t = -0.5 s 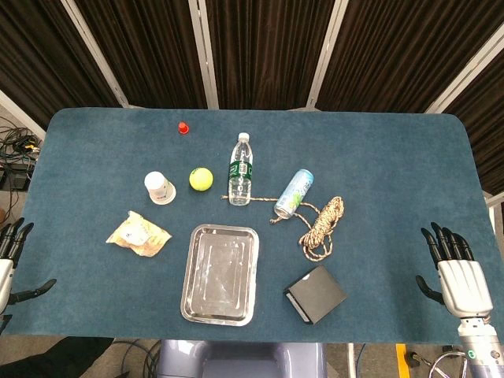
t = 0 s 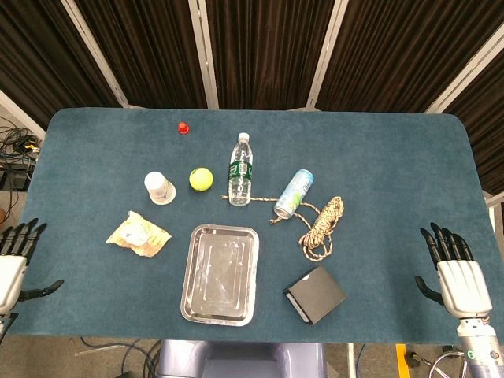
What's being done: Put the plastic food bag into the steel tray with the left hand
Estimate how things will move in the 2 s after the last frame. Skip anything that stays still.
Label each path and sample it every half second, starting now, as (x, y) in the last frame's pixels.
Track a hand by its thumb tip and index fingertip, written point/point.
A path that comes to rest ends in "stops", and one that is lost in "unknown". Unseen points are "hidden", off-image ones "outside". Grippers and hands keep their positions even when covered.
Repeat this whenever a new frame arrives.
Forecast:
plastic food bag: (139, 235) (139, 235) (145, 243) (157, 239) (213, 270)
left robot hand: (63, 281)/(46, 224) (105, 266)/(104, 213) (143, 255)/(137, 231) (151, 254)/(148, 225) (198, 272)/(209, 225)

